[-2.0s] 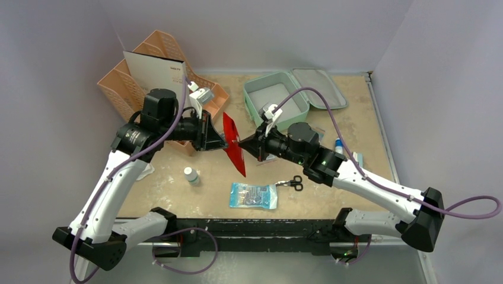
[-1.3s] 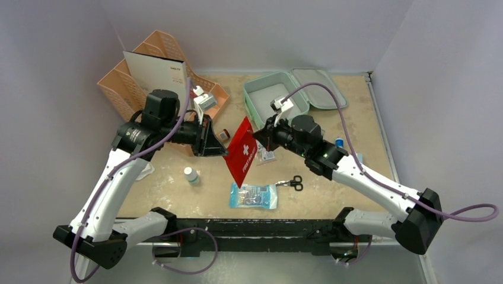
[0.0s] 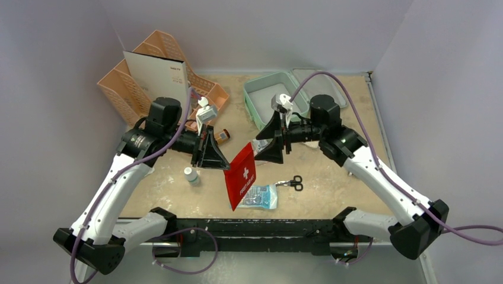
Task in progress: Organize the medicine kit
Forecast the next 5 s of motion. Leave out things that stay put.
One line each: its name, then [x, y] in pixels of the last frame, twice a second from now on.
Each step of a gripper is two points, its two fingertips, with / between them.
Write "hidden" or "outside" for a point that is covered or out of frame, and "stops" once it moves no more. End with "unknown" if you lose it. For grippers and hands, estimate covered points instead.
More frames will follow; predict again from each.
red first aid pouch: [240, 176] [243, 176] [246, 176] [249, 176] [260, 134] [269, 99] [269, 94] [270, 94] [272, 96] [277, 101] [277, 102]
robot's left gripper: [231, 166]/[231, 166] [232, 167]/[232, 168] [232, 166]/[232, 166] [230, 160]/[230, 160] [212, 129]/[225, 142] [205, 135]/[222, 148] stops
robot's right gripper: [255, 156]/[256, 138] [247, 162]/[241, 145] [244, 171]/[236, 159] [242, 165]/[242, 165] [248, 133]/[248, 133] [265, 83]/[265, 83] [267, 79]/[267, 79] [268, 80]/[268, 80] [278, 81]/[278, 81] [280, 72]/[287, 72] [270, 86]/[276, 84]

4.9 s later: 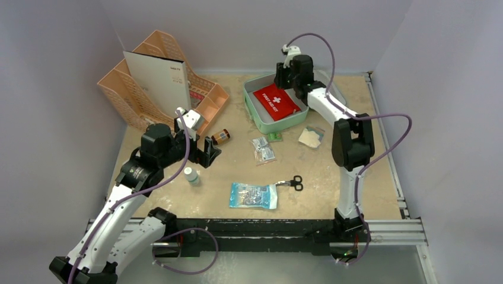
white bottle with teal label: [192, 176] [192, 176] [192, 176] [192, 176] [192, 176] [192, 176] [192, 176] [191, 175] [192, 174] [201, 168] [213, 162]
robot's left gripper: [201, 137]/[221, 150] [201, 136]/[220, 149] [200, 136]/[219, 149] [199, 135]/[219, 149] [189, 144]/[213, 147] [184, 164]/[200, 160] [182, 170]/[191, 167] [183, 171]/[192, 168] [184, 172]/[192, 170] [188, 172]/[194, 170] [204, 157]/[210, 156]
robot's right gripper: [274, 80]/[280, 79] [258, 106]/[262, 104] [262, 104]/[265, 102] [261, 97]/[267, 95] [264, 97]/[282, 92] [270, 114]/[289, 109] [269, 120]/[288, 113] [269, 120]/[287, 113] [267, 122]/[285, 115] [265, 123]/[283, 118] [252, 132]/[265, 123]

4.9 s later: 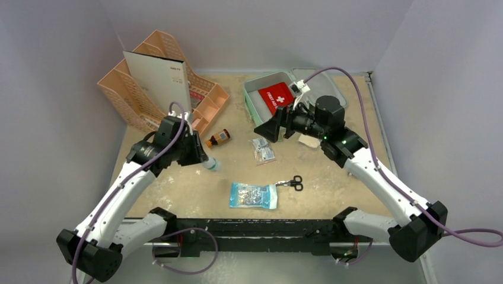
white bottle with teal label: [209, 163] [239, 163] [246, 168] [248, 163] [252, 157] [261, 148] [259, 121] [258, 90] [257, 93] stops
robot's left gripper: [201, 159]/[207, 158] [226, 152]/[229, 154] [237, 154]/[238, 156] [239, 148]/[241, 150] [238, 143]/[242, 145] [225, 138]/[239, 141] [212, 145]/[230, 153] [211, 150]/[228, 160] [205, 151]/[223, 161] [200, 150]/[220, 160] [200, 150]/[219, 161]
robot's right gripper: [255, 129]/[268, 120] [245, 154]/[250, 141] [250, 172]/[251, 158] [245, 169]/[249, 161] [249, 167]/[251, 163] [259, 157]/[265, 154] [257, 131]/[264, 129] [255, 98]/[264, 97] [255, 99]/[263, 98] [256, 104]/[263, 103] [252, 99]/[260, 98]

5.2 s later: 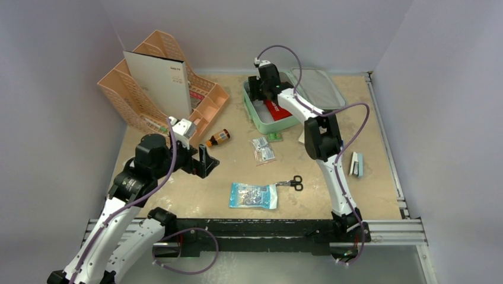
amber bottle with orange cap: [219, 138] [219, 138] [219, 138] [219, 138] [219, 138] [219, 138] [219, 138] [219, 128] [220, 118] [249, 105] [265, 101]
robot's left gripper: [199, 150]/[219, 161] [201, 151]/[220, 162] [199, 153]/[219, 161] [183, 149]/[207, 155] [172, 148]/[198, 152] stops
robot's right gripper: [250, 97]/[261, 95] [247, 92]/[259, 90] [241, 86]/[254, 81] [224, 125]/[232, 114] [218, 140]/[222, 124] [221, 146]/[220, 129] [223, 144]/[221, 131] [222, 143]/[222, 134] [219, 129]/[221, 120] [247, 109]/[254, 103] [268, 108]/[276, 104]

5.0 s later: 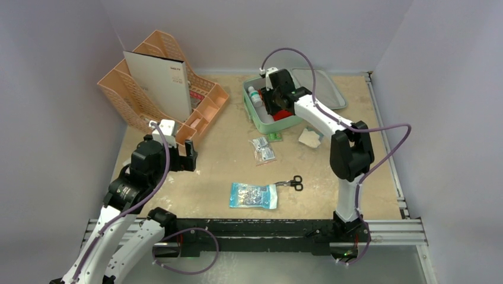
amber bottle with orange cap: [266, 100] [263, 108] [261, 112] stops
robot's right gripper: [268, 109]/[276, 105] [264, 113]/[272, 111] [262, 118]/[270, 116] [260, 117]/[268, 115] [256, 112]/[270, 108] [260, 101]/[273, 98] [266, 134]/[274, 132] [262, 142]/[270, 140] [264, 144]/[270, 141] [267, 146]/[268, 145] [264, 141]/[264, 141]

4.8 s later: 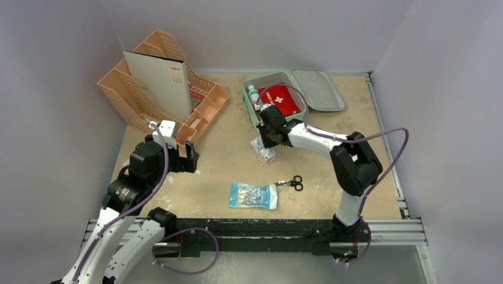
small clear bag of wipes: [264, 150] [263, 141] [267, 114] [274, 96] [278, 92] stops
robot's left gripper: [173, 149]/[199, 153] [173, 149]/[199, 153] [173, 149]/[198, 153] [173, 149]/[198, 154] [174, 149]/[199, 154] [174, 149]/[199, 154] [181, 149]/[205, 155] [202, 146]/[222, 153] stops
robot's right gripper: [266, 143]/[266, 143] [263, 135]/[263, 135] [266, 102]/[266, 102] [276, 89]/[276, 89] [281, 85]/[281, 85] [281, 84]/[287, 83] [287, 87]/[299, 87] [298, 124]/[310, 125] [302, 131]/[312, 133] [303, 136]/[311, 137] [307, 136]/[307, 136]

